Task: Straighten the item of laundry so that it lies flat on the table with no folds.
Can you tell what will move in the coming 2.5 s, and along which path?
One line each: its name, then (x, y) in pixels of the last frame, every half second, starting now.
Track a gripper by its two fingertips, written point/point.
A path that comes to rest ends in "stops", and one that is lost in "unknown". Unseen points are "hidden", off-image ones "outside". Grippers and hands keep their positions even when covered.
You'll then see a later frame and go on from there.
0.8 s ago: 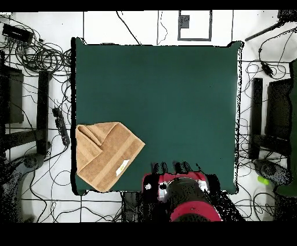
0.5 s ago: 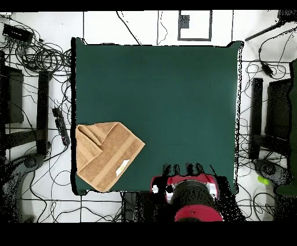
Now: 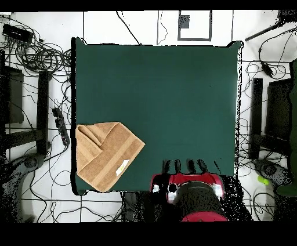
gripper: (180, 161)/(197, 160) (158, 124)/(176, 125) (128, 102)/(145, 105) (129, 115)/(143, 117) (137, 112)/(148, 113) (166, 107)/(176, 109)

